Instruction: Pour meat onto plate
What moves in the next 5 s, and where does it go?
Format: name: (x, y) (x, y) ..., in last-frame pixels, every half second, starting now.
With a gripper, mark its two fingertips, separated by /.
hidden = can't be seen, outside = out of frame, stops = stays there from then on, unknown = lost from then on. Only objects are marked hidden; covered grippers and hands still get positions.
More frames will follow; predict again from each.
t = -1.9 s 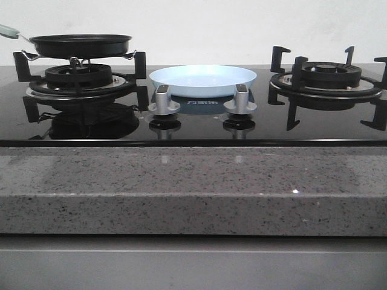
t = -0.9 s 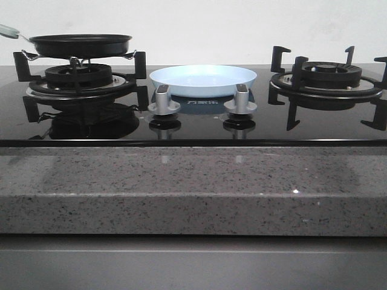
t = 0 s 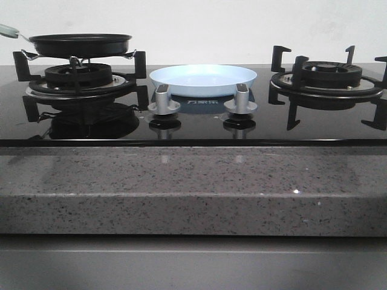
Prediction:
light blue plate: (203, 81) (203, 81) (203, 81) (203, 81) (203, 81) (203, 81) (201, 81) (197, 61) (199, 68) (202, 85) (202, 85)
robot's right gripper: outside outside outside (303, 25)/(327, 29) (258, 53)/(278, 56) (240, 73)/(256, 76) (244, 73)/(245, 73) (251, 25)/(252, 25) (268, 42)/(270, 43) (268, 69)/(270, 69) (268, 69)/(270, 69)

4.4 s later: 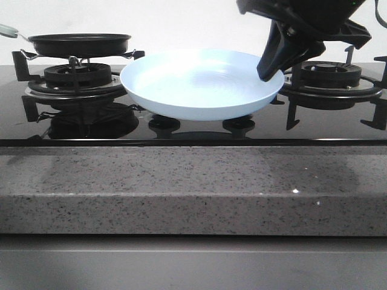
black frying pan: (77, 45) (77, 45) (77, 45) (77, 45) (77, 45) (77, 45) (77, 45) (77, 43) (75, 36) (73, 29) (115, 3)
robot's left gripper: outside outside outside outside outside outside outside/(2, 0) (2, 27)/(6, 8) (5, 23)/(7, 13) outside outside

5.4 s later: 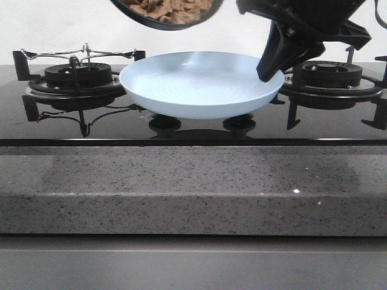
black frying pan: (164, 4) (177, 1) (178, 1) (160, 1) (109, 5) (94, 21) (79, 38) (78, 42) stops
brown meat slices: (170, 9) (184, 35) (190, 82) stops
robot's left gripper: outside outside outside outside outside outside (8, 7)/outside (6, 18)/outside outside outside outside

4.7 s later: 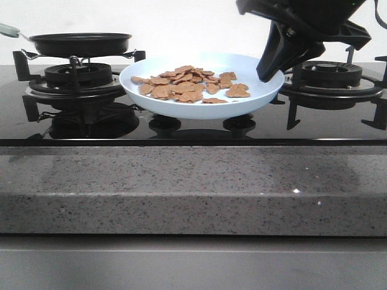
light blue plate: (202, 85) (202, 85) (204, 76) (206, 67) (205, 73) (204, 81) (203, 84) stops
brown meat slices: (189, 85) (189, 85) (191, 76) (193, 67) (194, 73) (194, 81) stops
robot's right gripper: (268, 69)/(269, 70) (268, 69)/(269, 70) (268, 69)/(269, 70) (270, 50)/(272, 50) (264, 33)/(266, 34) (249, 67)/(251, 67) (248, 51)/(266, 56) outside outside outside outside

